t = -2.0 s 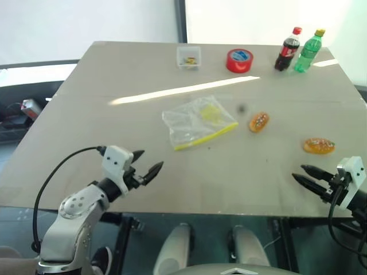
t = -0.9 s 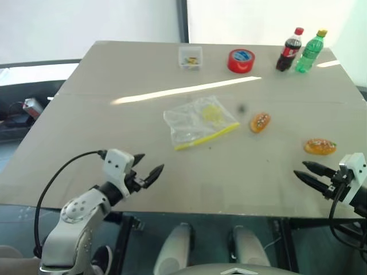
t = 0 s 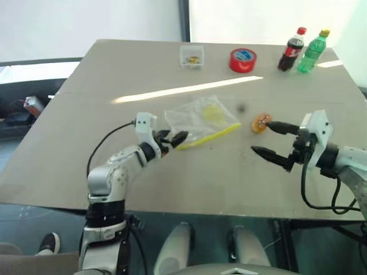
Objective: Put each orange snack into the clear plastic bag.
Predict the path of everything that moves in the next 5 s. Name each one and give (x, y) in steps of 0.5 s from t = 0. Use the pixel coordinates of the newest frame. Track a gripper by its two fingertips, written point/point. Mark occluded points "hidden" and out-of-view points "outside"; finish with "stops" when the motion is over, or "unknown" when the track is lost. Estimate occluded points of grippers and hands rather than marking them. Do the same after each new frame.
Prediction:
clear plastic bag with yellow zipper: (201, 122) (210, 121) (198, 125) (190, 123) (186, 116) (186, 114) stops
orange bread snack: (261, 123) (263, 122) (258, 121) (256, 120) stops
orange bread snack: hidden (322, 148) (318, 145) (316, 144) stops
left gripper: (170, 131)/(188, 132) (192, 132)/(196, 132) (183, 135)/(187, 135) (176, 128)/(180, 129) (168, 124)/(181, 130) (177, 129)/(185, 141) (179, 130)/(184, 140) (179, 132)/(182, 136) (180, 130)/(181, 132) (182, 128)/(183, 131) (183, 127)/(184, 129)
right gripper: (251, 147)/(265, 123) (227, 144)/(237, 119) (226, 132)/(229, 116) (221, 125)/(222, 120) (217, 119)/(218, 116) (216, 115)/(217, 112) (215, 115)/(217, 112) (215, 116)/(216, 113) (213, 120)/(221, 109) (208, 124)/(221, 109) (201, 128)/(215, 107)

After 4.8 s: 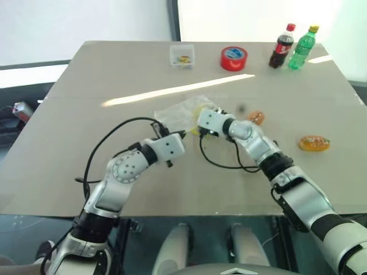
clear plastic bag with yellow zipper: (186, 116) (188, 109) (190, 107) (192, 106) (192, 106) (192, 106) (197, 109) (202, 111) (208, 111) (206, 111) (204, 112)
orange bread snack: (255, 120) (255, 120) (254, 121) (252, 122) (253, 119) (216, 117) (216, 118) (217, 118) (216, 115) (219, 117) (221, 118)
orange bread snack: (314, 143) (314, 143) (314, 143) (313, 142) (312, 142) (313, 142) (313, 142) (313, 142) hidden hidden (320, 148)
left gripper: (185, 131)/(186, 133) (181, 121)/(182, 123) (181, 118)/(182, 120) (182, 118)/(184, 120) (182, 117)/(184, 120) (182, 117)/(184, 120) (186, 118)/(188, 120) (190, 119)/(192, 121) (193, 111)/(196, 112) (193, 109)/(195, 111) (192, 108)/(194, 109)
right gripper: (199, 129)/(215, 110) (204, 126)/(215, 101) (226, 119)/(247, 107) (240, 120)/(264, 119) (247, 119)/(261, 117) (208, 125)/(223, 116) (213, 127)/(228, 118) (218, 129)/(233, 120) (230, 131)/(244, 119) (268, 140)/(282, 124) (306, 148)/(319, 129)

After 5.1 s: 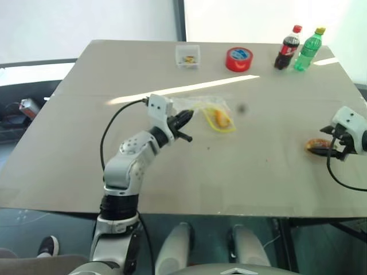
clear plastic bag with yellow zipper: (204, 112) (204, 114) (203, 115) (202, 115) (199, 115) (196, 119) (195, 119) (199, 120) stops
orange bread snack: (222, 119) (222, 120) (220, 121) (220, 122) (217, 122) (215, 122) stops
orange bread snack: (321, 147) (317, 145) (281, 130) (228, 120) (220, 126) (211, 121) (202, 120) (201, 121) stops
left gripper: (192, 110)/(194, 111) (190, 114)/(192, 115) (189, 118)/(191, 119) (188, 120)/(191, 122) (190, 122)/(192, 124) (195, 130)/(197, 133) (197, 131)/(199, 133) (194, 128)/(196, 129) (192, 126)/(195, 128) stops
right gripper: (307, 150)/(319, 130) (310, 150)/(319, 135) (278, 135)/(285, 124) (227, 124)/(234, 117) (220, 133)/(226, 124) (211, 126)/(217, 116) (203, 128)/(209, 116) (206, 129)/(218, 112) (221, 131)/(232, 112) (222, 121)/(227, 112) (227, 119)/(229, 116)

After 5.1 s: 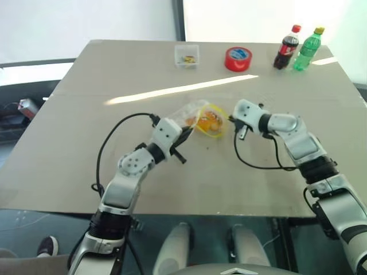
clear plastic bag with yellow zipper: (199, 119) (199, 119) (197, 119) (209, 109) (214, 110) (219, 110) (222, 110) (224, 111) (224, 111) (224, 111) (224, 103)
orange bread snack: (213, 121) (212, 121) (213, 121) (221, 108) (225, 111) (229, 113) (231, 115) (231, 117) (231, 117) (231, 117) (232, 110)
orange bread snack: (199, 121) (198, 121) (198, 122) (206, 111) (210, 115) (213, 118) (215, 120) (216, 123) (216, 123) (216, 123) (216, 116)
left gripper: (191, 126)/(193, 128) (191, 126)/(193, 128) (191, 127)/(194, 128) (192, 117)/(194, 119) (196, 114)/(198, 116) (200, 112)/(201, 114) (203, 109)/(204, 112) (208, 109)/(208, 112) (207, 109)/(208, 111) (207, 108)/(208, 111) (205, 96)/(206, 99)
right gripper: (228, 119)/(230, 116) (229, 123)/(232, 117) (224, 120)/(225, 117) (242, 101)/(242, 99) (233, 109)/(231, 99) (224, 117)/(221, 99) (214, 124)/(209, 100) (209, 117)/(206, 105) (208, 114)/(207, 106) (208, 112)/(207, 108) (221, 96)/(221, 93)

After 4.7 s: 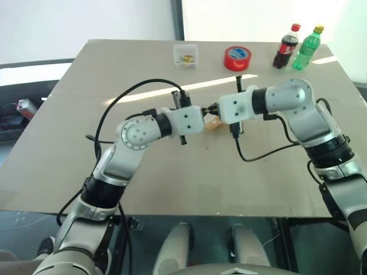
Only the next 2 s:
clear plastic bag with yellow zipper: (224, 111) (224, 98) (224, 86) (224, 94) (222, 122)
orange bread snack: (231, 117) (233, 105) (236, 94) (234, 97) (234, 117)
orange bread snack: (216, 123) (217, 112) (218, 101) (216, 100) (215, 117)
left gripper: (208, 108)/(208, 111) (203, 88)/(204, 91) (198, 69)/(199, 71) (184, 87)/(191, 96) (163, 131)/(179, 151)
right gripper: (208, 111)/(208, 108) (229, 86)/(229, 83) (251, 61)/(251, 58) (267, 95)/(270, 83) (284, 164)/(292, 137)

